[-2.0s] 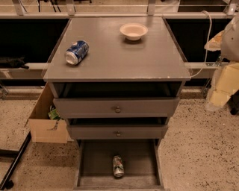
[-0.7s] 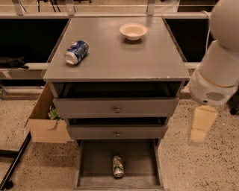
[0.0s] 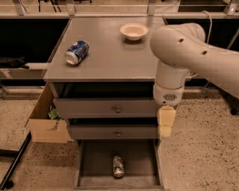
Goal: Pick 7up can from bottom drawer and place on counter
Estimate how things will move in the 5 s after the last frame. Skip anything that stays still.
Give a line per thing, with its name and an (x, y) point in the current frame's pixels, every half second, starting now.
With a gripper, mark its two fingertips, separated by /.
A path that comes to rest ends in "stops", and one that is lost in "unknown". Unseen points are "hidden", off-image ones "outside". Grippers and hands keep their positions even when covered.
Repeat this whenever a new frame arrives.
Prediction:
robot gripper: (160, 92)/(164, 139) (157, 96)/(163, 143) (156, 104)/(162, 151) (151, 126)/(159, 175) (147, 132)/(157, 182) (143, 133)/(153, 181) (137, 131)/(146, 171) (129, 130)/(139, 167) (125, 131)/(138, 166) (125, 130)/(138, 166) (127, 129)/(139, 167)

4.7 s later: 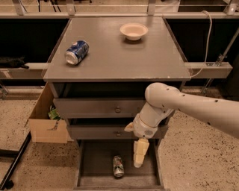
robot gripper: (125, 129)/(137, 166) (127, 128)/(140, 168) (125, 131)/(140, 173) (121, 136)/(140, 177) (120, 139)/(144, 178) (115, 145)/(146, 179) (103, 156)/(145, 177) (100, 160)/(143, 175) (99, 162)/(142, 178) (98, 165)/(139, 182) (98, 165)/(138, 180)

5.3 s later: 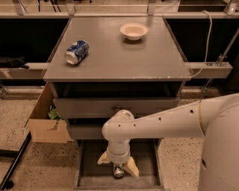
robot gripper: (98, 163)/(138, 177) (103, 149)/(141, 159) (102, 150)/(140, 163) (103, 154)/(138, 169) (104, 158)/(136, 175) (102, 159)/(133, 177) (97, 162)/(127, 183) (98, 162)/(128, 183) (100, 161)/(128, 184) (102, 161)/(129, 184) (104, 161)/(132, 184)

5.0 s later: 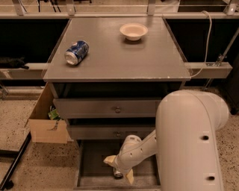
robot gripper: (104, 161)/(132, 184) (104, 162)/(133, 185) (102, 160)/(129, 182) (98, 157)/(125, 178) (99, 155)/(124, 176) (101, 157)/(127, 177) (107, 157)/(132, 176) (105, 158)/(131, 176) (108, 160)/(134, 178) (113, 162)/(139, 181) (120, 164)/(144, 184)

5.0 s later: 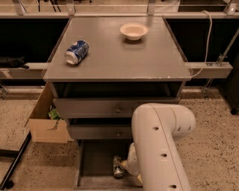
robot gripper: (120, 164)/(144, 184) (116, 164)/(140, 183) (114, 165)/(139, 182) (113, 166)/(139, 181) (111, 168)/(138, 180) (106, 166)/(130, 177) (105, 165)/(128, 176) (103, 162)/(126, 172) (103, 162)/(126, 171) (103, 163)/(126, 171) (105, 163)/(128, 170)

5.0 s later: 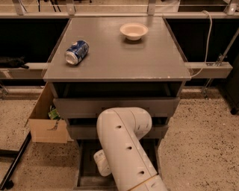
robot gripper: (105, 163)/(128, 170) (109, 163)/(130, 170) (112, 165)/(127, 169) (114, 165)/(124, 168) (114, 165)/(124, 168) (114, 165)/(125, 167) (115, 165)/(125, 167) (122, 165)/(133, 167) (133, 168)/(144, 170) stops

